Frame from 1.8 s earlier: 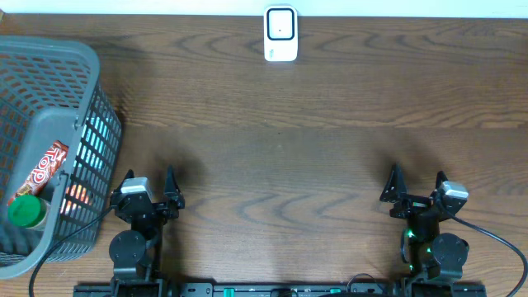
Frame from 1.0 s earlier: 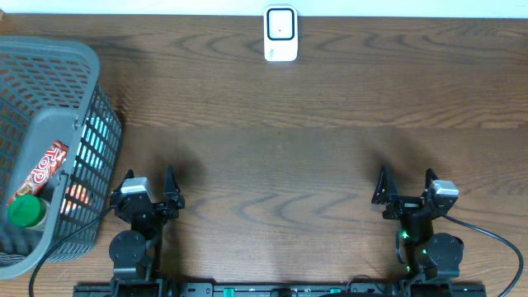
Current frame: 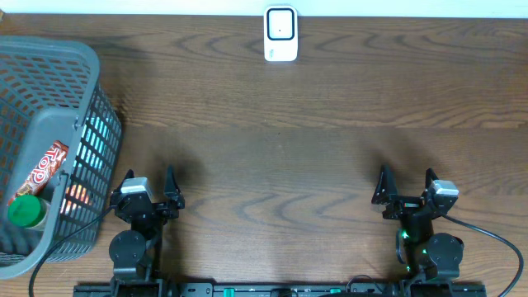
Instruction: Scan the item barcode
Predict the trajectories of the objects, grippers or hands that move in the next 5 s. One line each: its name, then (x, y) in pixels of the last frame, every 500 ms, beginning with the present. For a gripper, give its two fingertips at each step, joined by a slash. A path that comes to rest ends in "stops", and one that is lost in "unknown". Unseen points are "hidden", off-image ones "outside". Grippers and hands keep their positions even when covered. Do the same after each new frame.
robot's left gripper: (133, 173)/(168, 168) (133, 173)/(168, 168) (133, 173)/(168, 168) (134, 172)/(169, 168) (143, 167)/(179, 168) (145, 155)/(182, 158) (143, 112)/(184, 118) (6, 132)/(38, 98) outside (3, 229)/(22, 196) (17, 226)/(35, 194)

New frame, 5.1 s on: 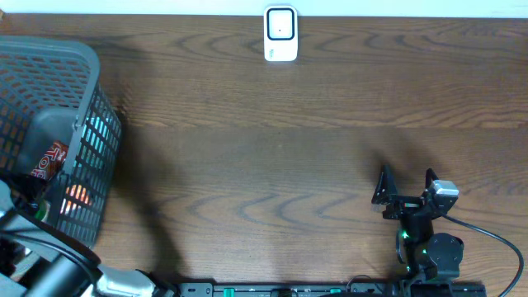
white jar with green lid: (30, 213) hidden hidden (129, 68) (226, 97) hidden hidden (220, 159) stops
robot's left gripper: (24, 228)/(42, 197) (35, 228)/(49, 203) (1, 207)/(15, 178) (73, 82)/(89, 63) (225, 109)/(248, 109) (220, 136)/(240, 149) (214, 140)/(232, 156) (210, 152)/(231, 171) (209, 132)/(235, 154) (66, 75)/(118, 58) (3, 180)/(31, 140)

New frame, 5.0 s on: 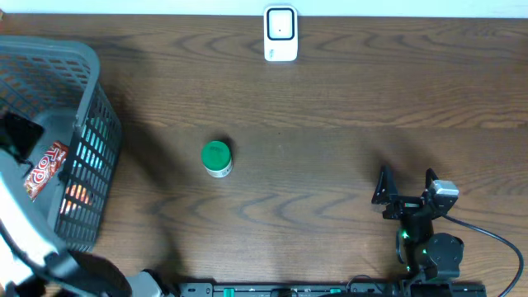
small orange and white packet: (75, 197) (75, 197) (75, 197) (77, 197) (80, 198) (80, 201) (77, 199) hidden (97, 56) (288, 118) (314, 146)
robot's left gripper: (3, 180)/(31, 140) (41, 189)/(82, 170) (54, 192)/(93, 178) (66, 188)/(96, 176) (61, 190)/(100, 183) (60, 199)/(95, 196) (67, 194)/(73, 194) (12, 145)/(16, 144) (103, 27)/(107, 27) (293, 97)/(296, 98) (304, 136)/(311, 134)

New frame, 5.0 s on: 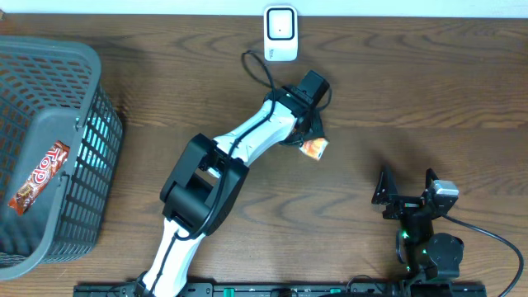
red candy bar: (39, 177) (39, 177) (39, 177) (39, 177) (39, 177) (39, 177) (39, 176) (26, 163) (44, 94) (208, 77) (319, 122)
robot's left gripper: (304, 136)/(311, 134) (303, 108)/(335, 99) (100, 13)/(151, 1) outside/(7, 116) (27, 164)/(62, 148) (20, 176)/(60, 164) (25, 187)/(63, 174) (41, 178)/(43, 177) (17, 77)/(19, 75) (258, 77)/(260, 78) (336, 135)/(336, 135)

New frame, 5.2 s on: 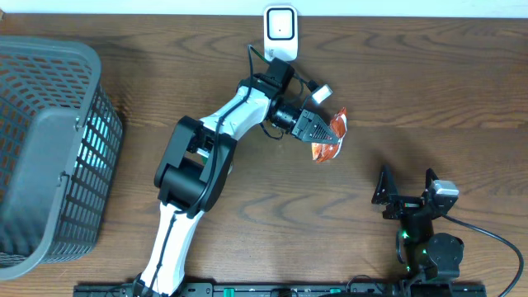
small orange and white packet: (322, 144) (322, 144) (321, 145) (312, 141) (307, 138) stops
red candy bar: (332, 135) (351, 143) (356, 148) (358, 147) stops
robot's left gripper: (338, 141)/(338, 141) (350, 145)/(351, 145) (367, 160)/(367, 161) (347, 138)/(358, 148) (345, 103)/(364, 122) (119, 29)/(166, 27) outside/(23, 88) (21, 141)/(65, 122) (51, 157)/(88, 142) (66, 153)/(100, 139) (90, 141)/(93, 140)

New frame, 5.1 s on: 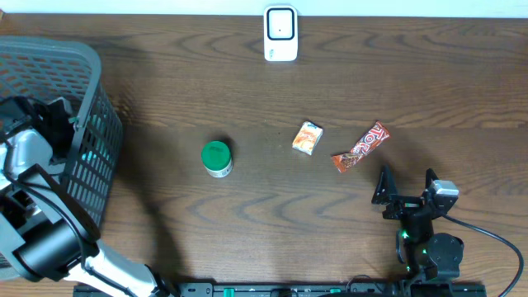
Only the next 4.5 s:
teal soft pouch: (88, 140) (57, 121) (203, 86) hidden (242, 87) (230, 113) (227, 115) (225, 115) hidden (224, 115)
robot's left gripper: (88, 142)/(91, 140) (28, 127)/(30, 123) (212, 89)/(216, 89) (257, 122)/(261, 124) (232, 89)/(236, 90) (226, 112)/(229, 114) (248, 112)/(261, 127) (227, 87)/(247, 99) (200, 95)/(227, 105) (188, 115)/(225, 108)

